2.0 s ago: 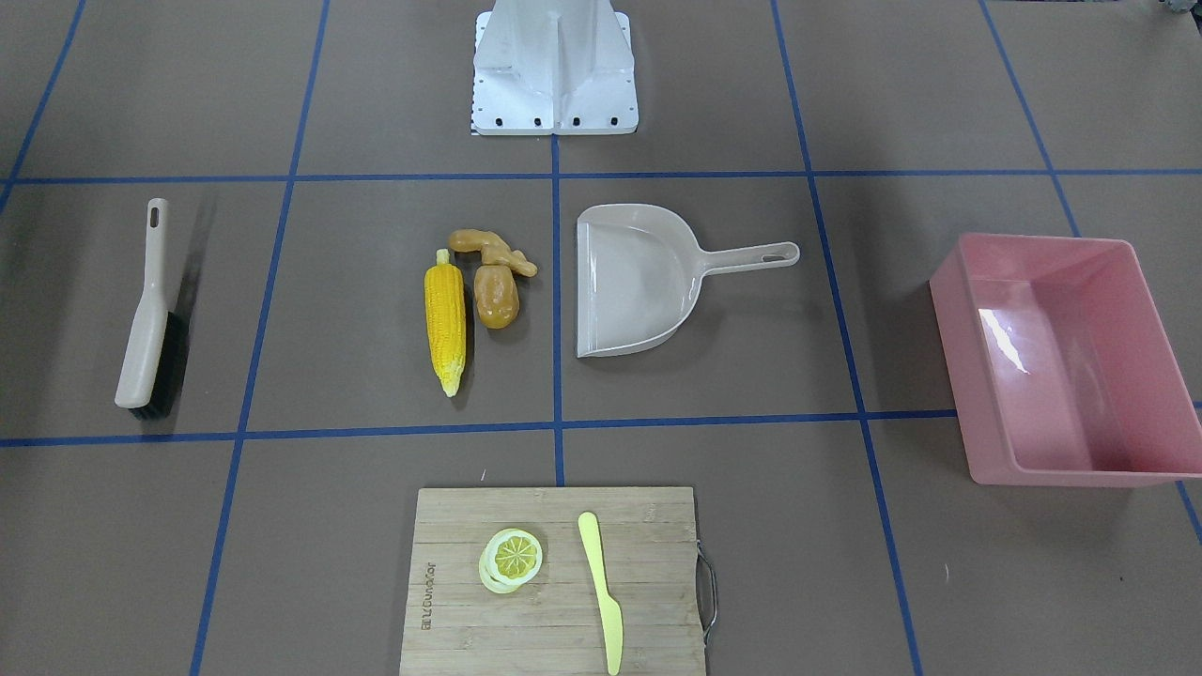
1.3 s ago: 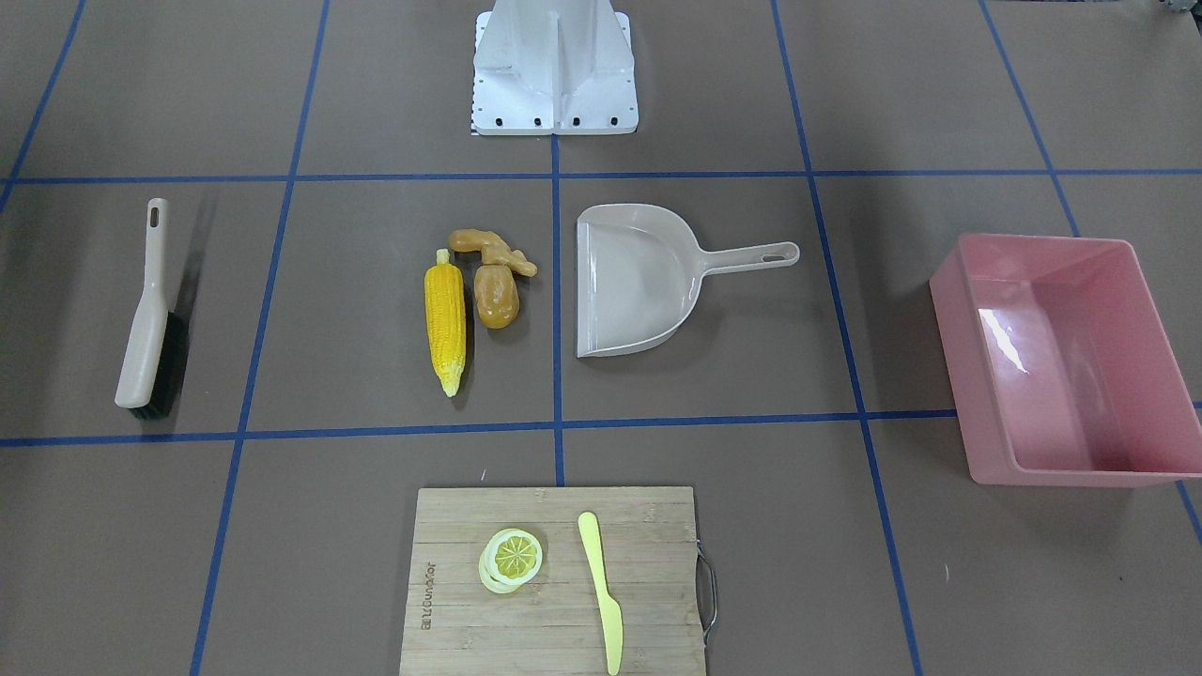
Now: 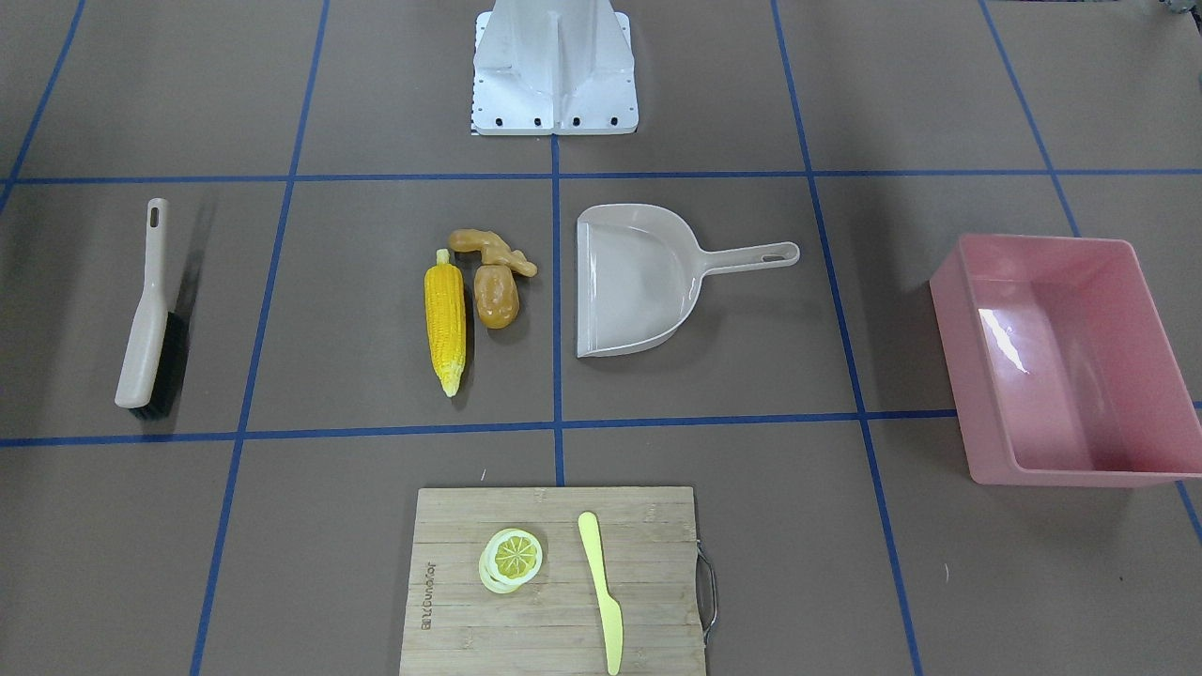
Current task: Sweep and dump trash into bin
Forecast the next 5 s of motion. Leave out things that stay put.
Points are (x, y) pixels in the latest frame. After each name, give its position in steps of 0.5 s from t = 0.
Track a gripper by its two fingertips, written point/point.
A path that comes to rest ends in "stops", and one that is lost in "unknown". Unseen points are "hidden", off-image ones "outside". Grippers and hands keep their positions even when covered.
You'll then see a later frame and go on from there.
white brush with black bristles: (148, 327) (148, 327) (148, 327) (148, 327) (148, 327) (148, 327) (148, 327) (148, 327) (148, 327) (148, 327) (182, 323)
robot's left gripper: outside outside outside outside/(1148, 289) (1073, 290)/(1002, 258) (958, 264)/(903, 213) (860, 259)/(819, 202) (786, 252)/(754, 193) (771, 250)/(739, 190) (764, 252)/(733, 193) (773, 265)/(740, 208)
robot's right gripper: outside outside outside outside (2, 196)/outside (56, 171)/outside (115, 222)/(42, 234) (167, 255)/(96, 265) (185, 261)/(117, 267) (193, 251)/(148, 253) (156, 240)/(136, 240)

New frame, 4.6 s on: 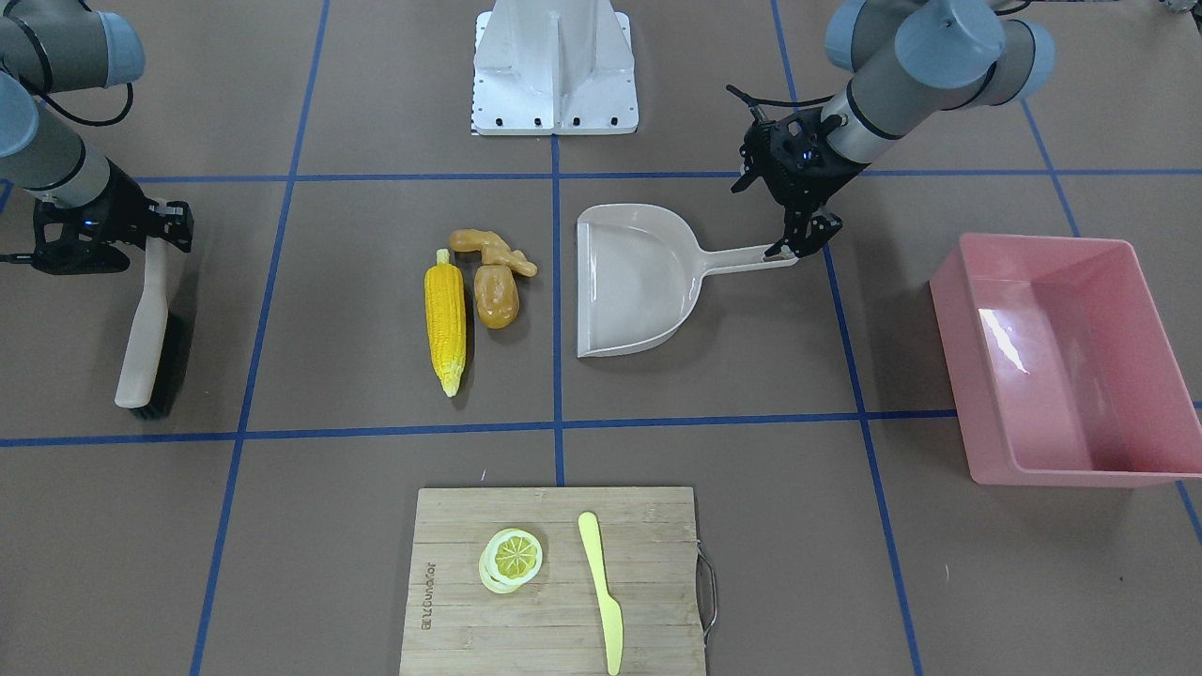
white brush with black bristles: (148, 327) (192, 322) (237, 317) (290, 298) (356, 261) (377, 250) (402, 246) (431, 245) (461, 244) (491, 240) (520, 236)
yellow corn cob: (445, 323) (445, 323) (445, 323) (445, 323) (445, 323) (445, 323) (456, 322) (477, 320) (497, 318) (522, 316) (546, 317)
brown potato: (496, 295) (496, 295) (496, 295) (496, 295) (496, 295) (496, 295) (505, 295) (521, 295) (538, 295) (561, 295) (593, 297)
tan ginger root: (492, 250) (492, 250) (492, 250) (492, 250) (492, 250) (492, 250) (497, 248) (508, 246) (518, 243) (540, 240) (559, 237)
robot's left gripper: (765, 256)/(734, 197) (779, 266)/(745, 209) (805, 284)/(772, 227) (790, 288)/(764, 232) (759, 293)/(742, 237) (760, 300)/(744, 243) stops
robot's right gripper: (187, 247)/(153, 248) (149, 239)/(129, 240) (211, 224)/(189, 225) (299, 203)/(277, 205) (356, 168)/(335, 170) (382, 157)/(363, 159) (399, 174)/(380, 175) (429, 175)/(410, 176) (460, 168)/(442, 169) (493, 161)/(476, 163) (521, 156)/(504, 159)

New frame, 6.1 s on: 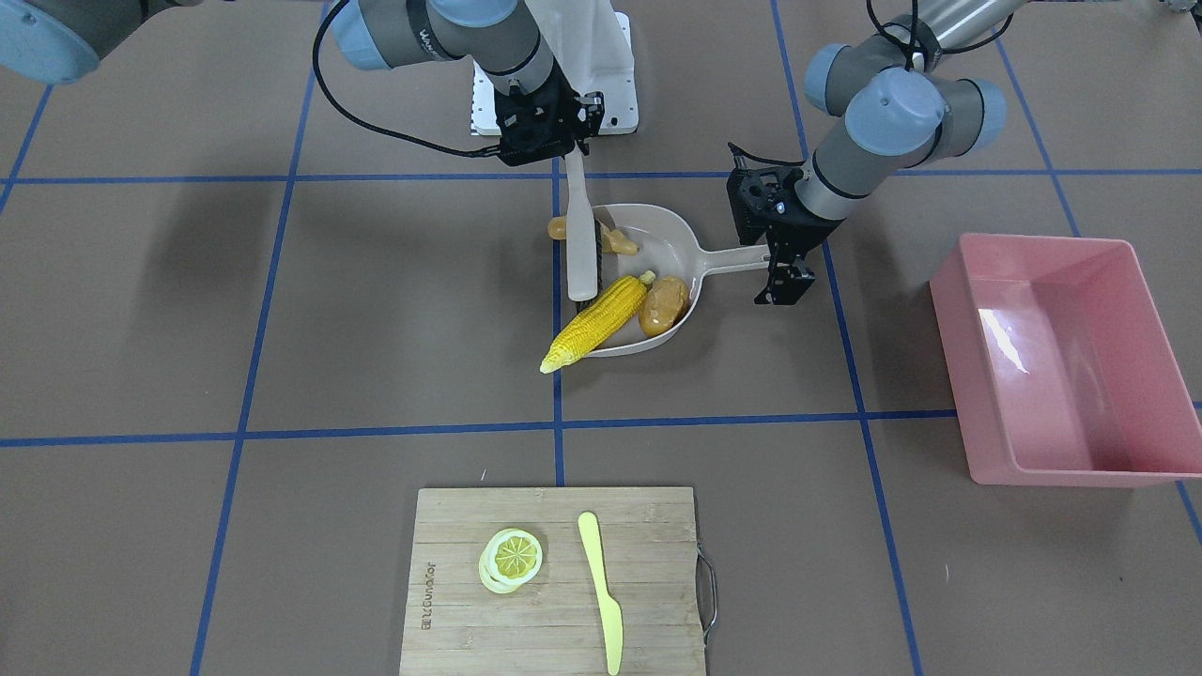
white brush with black bristles: (580, 227) (548, 222) (517, 217) (488, 211) (488, 196) (502, 192) (524, 193) (544, 195) (564, 198) (582, 201) (571, 204)
robot's right gripper: (585, 152)/(568, 156) (596, 134)/(580, 137) (542, 115)/(524, 116) (504, 120)/(486, 120) (502, 111)/(484, 111) (511, 104)/(493, 104) (531, 107)/(513, 107) (551, 106)/(534, 108) (576, 109)/(558, 112) (586, 115)/(569, 118) (554, 126)/(536, 127)

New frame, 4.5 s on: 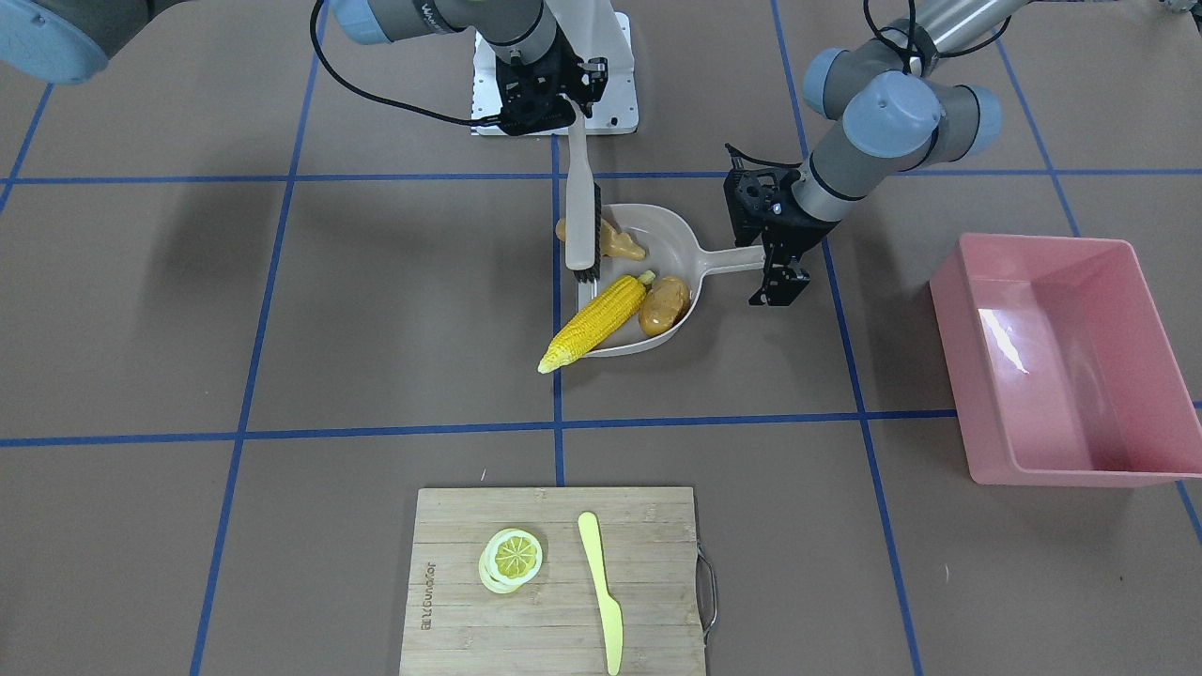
white brush with black bristles: (582, 201) (572, 204) (561, 206) (552, 209) (551, 215) (551, 221) (534, 234) (464, 272) (394, 311) (394, 318) (436, 310)
tan ginger root: (601, 237) (605, 236) (609, 235) (614, 235) (625, 238) (637, 242) (644, 247) (637, 259) (630, 271) stops
robot's right gripper: (587, 115)/(570, 118) (556, 126)/(538, 127) (545, 125)/(527, 124) (570, 121)/(553, 121) (603, 122)/(586, 123) (620, 127)/(602, 129) (550, 124)/(531, 125) (457, 147)/(437, 149) (393, 199)/(372, 202) (360, 219)/(339, 222) (421, 198)/(402, 202)

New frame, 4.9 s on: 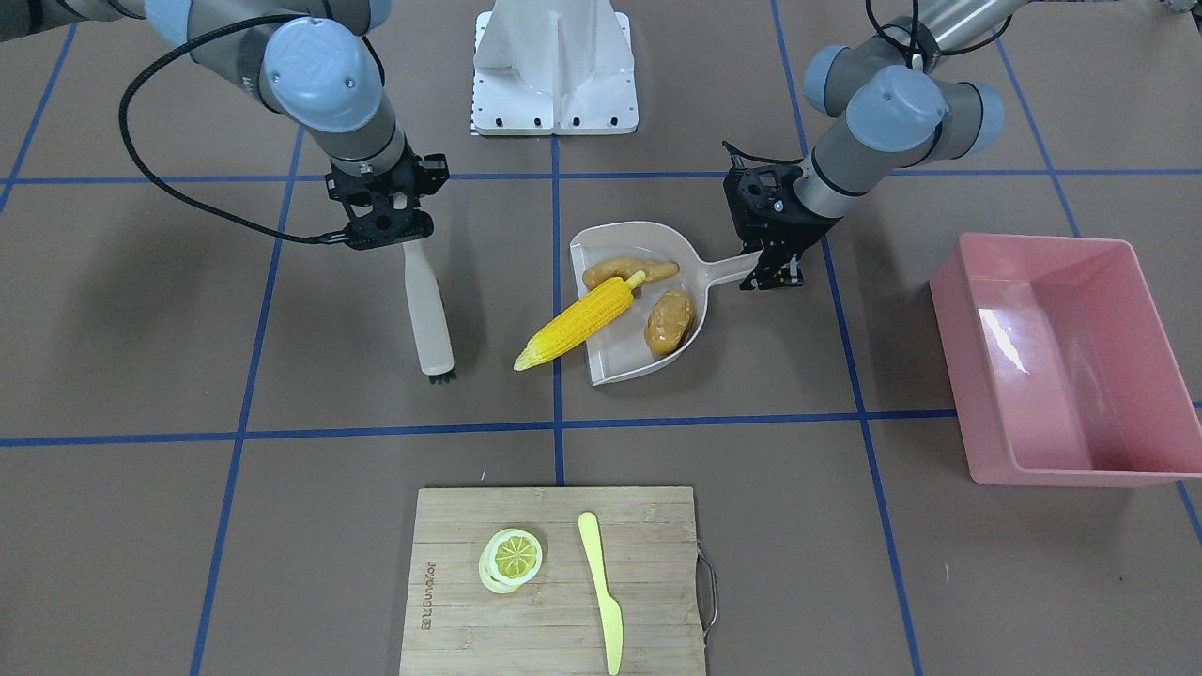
white brush with black bristles: (428, 308) (472, 319) (513, 323) (550, 309) (587, 296) (593, 287) (583, 282) (485, 284) (383, 290) (292, 314) (201, 337)
white dustpan: (654, 295) (655, 296) (655, 297) (655, 297) (655, 297) (652, 297) (646, 297) (642, 297) (649, 305) (699, 343) (749, 381)
yellow corn cob: (579, 321) (582, 321) (591, 317) (618, 304) (645, 290) (649, 287) (643, 289) (637, 290) (643, 299) (689, 337) (736, 374)
brown potato: (669, 323) (671, 323) (672, 323) (672, 323) (672, 323) (669, 324) (665, 325) (661, 325) (669, 332) (727, 365) (785, 398)
tan ginger root: (629, 274) (630, 274) (632, 272) (636, 266) (639, 259) (638, 257) (633, 255) (624, 255) (623, 263) (658, 301) (692, 339)
robot's left gripper: (741, 290)/(735, 270) (743, 291)/(737, 270) (743, 291)/(737, 271) (743, 291)/(737, 271) (744, 292)/(738, 271) (740, 291)/(734, 271) (736, 290)/(730, 270) (734, 290)/(727, 269) (723, 286)/(715, 266) (715, 283)/(707, 262) (786, 320)/(772, 298)
robot's right gripper: (412, 203)/(392, 207) (453, 204)/(434, 208) (506, 222)/(487, 225) (554, 201)/(536, 205) (585, 190)/(567, 194) (608, 187)/(590, 191) (589, 178)/(570, 180) (516, 161)/(496, 164) (388, 177)/(368, 182) (250, 229)/(229, 233) (177, 248)/(156, 250)

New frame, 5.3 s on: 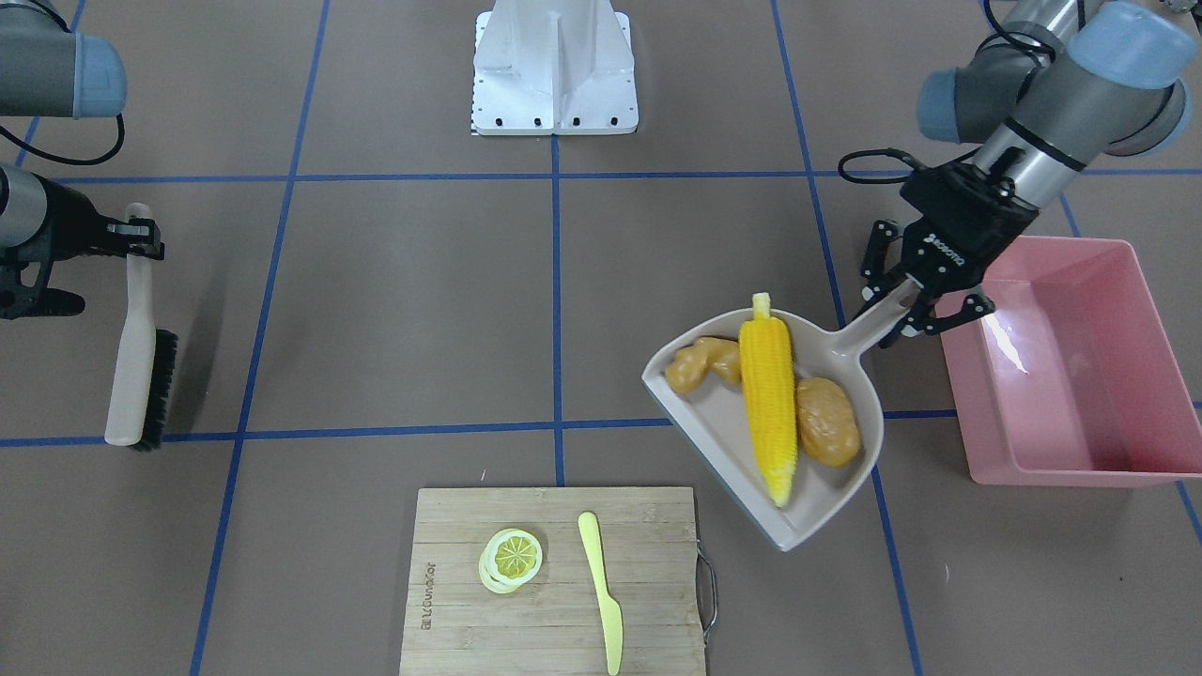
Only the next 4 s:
white brush with black bristles: (139, 353) (167, 340) (185, 335) (201, 331) (217, 327) stops
white dustpan: (783, 407) (952, 407) (1023, 370) (1076, 326) (1128, 282) (1134, 267) stops
yellow corn cob: (768, 400) (944, 398) (1016, 363) (1069, 321) (1123, 280) (1131, 269) (1094, 325) (1045, 397) (1030, 413)
brown potato: (824, 421) (1007, 406) (1076, 365) (1124, 318) (1172, 272) (1180, 263) (1145, 311) (1101, 373) (1091, 382)
tan ginger root: (716, 364) (872, 372) (942, 341) (997, 303) (1051, 264) (1061, 255) (1062, 264) (1060, 277) (995, 310)
robot's left gripper: (886, 349)/(863, 329) (1028, 326)/(998, 309) (1122, 260)/(1092, 246) (1172, 217)/(1143, 205) (1183, 180)/(1155, 170) (1194, 165)/(1166, 156) outside/(1182, 153) outside/(1192, 151) outside/(1192, 148)
robot's right gripper: (162, 251)/(141, 252) (181, 246)/(160, 247) (187, 243)/(166, 244) (202, 244)/(171, 245) (209, 245)/(170, 247) (218, 245)/(152, 248) (144, 291)/(66, 296) outside outside

